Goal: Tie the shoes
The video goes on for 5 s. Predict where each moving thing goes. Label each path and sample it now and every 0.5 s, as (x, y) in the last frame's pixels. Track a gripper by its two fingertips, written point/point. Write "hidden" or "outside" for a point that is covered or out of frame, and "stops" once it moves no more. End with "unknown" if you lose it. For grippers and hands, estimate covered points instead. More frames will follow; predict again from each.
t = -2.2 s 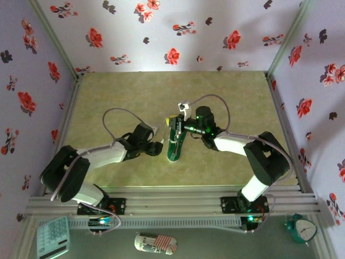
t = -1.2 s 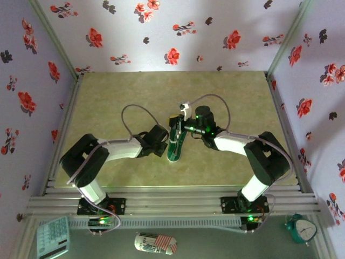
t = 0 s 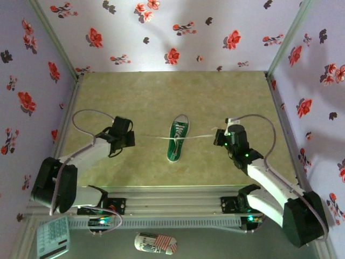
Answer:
robot's left gripper: (128, 138)/(128, 138) (121, 133)/(122, 133) (118, 133)/(118, 132) (117, 135)/(117, 135) (122, 137)/(125, 137) (116, 131)/(132, 129) (162, 120)/(175, 127) (180, 125)/(189, 132) (180, 124)/(190, 132) (183, 130)/(191, 137) (186, 132)/(186, 133)
robot's right gripper: (219, 130)/(219, 130) (229, 133)/(229, 133) (236, 134)/(236, 134) (238, 134)/(238, 134) (230, 135)/(231, 135) (223, 125)/(224, 125) (216, 111)/(216, 111) (214, 106)/(214, 106) (218, 110)/(218, 110) (218, 110)/(219, 110) (222, 117)/(222, 117)

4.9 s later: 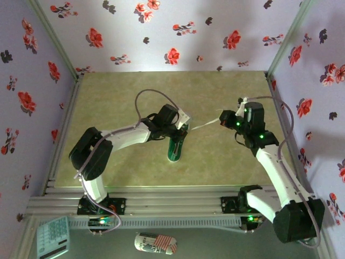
robot's left gripper: (186, 134)/(186, 134) (180, 129)/(181, 129) (177, 128)/(178, 128) (178, 126)/(179, 127) (180, 128)/(180, 128) (178, 130)/(178, 130) (174, 130)/(174, 130) stops
robot's right gripper: (221, 114)/(222, 114) (206, 134)/(213, 135) (195, 131)/(205, 129) (182, 146)/(190, 139) (154, 164)/(159, 153) (137, 157)/(140, 146) (135, 146)/(139, 135) (134, 145)/(138, 135) (134, 143)/(138, 137) (135, 141)/(135, 141) (143, 153)/(143, 153)

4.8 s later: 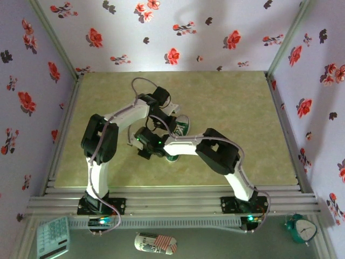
white shoelace: (174, 136) (175, 137) (175, 135) (177, 135) (180, 134) (181, 134) (182, 135) (183, 136) (182, 135) (178, 132) (177, 133)
robot's right gripper: (141, 147)/(141, 147) (145, 151)/(145, 151) (162, 135)/(162, 135) (181, 124)/(181, 124) (190, 122)/(190, 122) (191, 117)/(191, 117) (192, 128)/(193, 128) (199, 135)/(199, 135) (193, 123)/(193, 123) (171, 107)/(171, 107) (153, 117)/(153, 117)

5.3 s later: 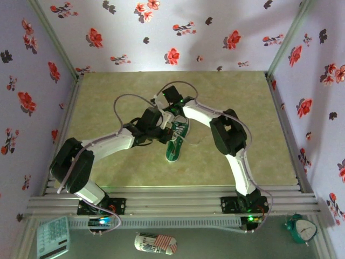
robot's left gripper: (172, 134)/(173, 134) (173, 137)/(173, 137) (171, 135)/(171, 135) (173, 133)/(173, 133) (173, 132)/(173, 132) (172, 132)/(172, 133) (171, 132)/(173, 132) (160, 129)/(161, 129) (163, 153)/(163, 153) (170, 155)/(171, 156) (174, 157)/(174, 157)
robot's right gripper: (147, 125)/(147, 125) (145, 130)/(149, 131) (171, 109)/(182, 107) (181, 132)/(191, 125) (174, 134)/(178, 127) (174, 135)/(176, 131) (175, 133)/(175, 133) (178, 131)/(178, 131) (178, 131)/(178, 131) (179, 128)/(179, 128) (181, 129)/(181, 129)

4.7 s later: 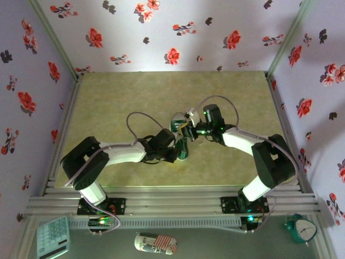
robot's left gripper: (176, 155)/(176, 155) (163, 145)/(165, 146) (152, 132)/(161, 135) (158, 133)/(166, 139) (161, 136)/(166, 141) (164, 141)/(165, 141) (163, 144)/(164, 144) (170, 148)/(170, 148) (178, 152)/(178, 152) (180, 156)/(180, 156) (177, 158)/(182, 158)

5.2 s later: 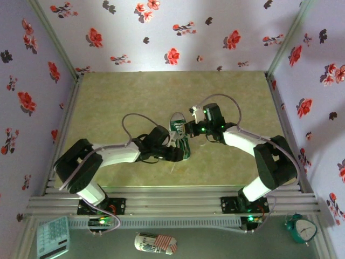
robot's left gripper: (175, 155)/(183, 156) (166, 138)/(173, 137) (174, 134)/(179, 133) (175, 136)/(180, 135) (178, 137)/(179, 136) (176, 137)/(177, 137) (175, 140)/(175, 140) (171, 138)/(171, 138) (166, 134)/(173, 136) (167, 137)/(170, 137) (166, 139)/(169, 139)
robot's right gripper: (185, 127)/(185, 127) (183, 128)/(183, 128) (183, 127)/(183, 127) (183, 127)/(183, 127) (183, 127)/(184, 127) (184, 128)/(184, 128) (184, 128)/(185, 128) (184, 128)/(185, 128) (183, 129)/(184, 129) (181, 130)/(181, 130) (182, 133)/(182, 133)

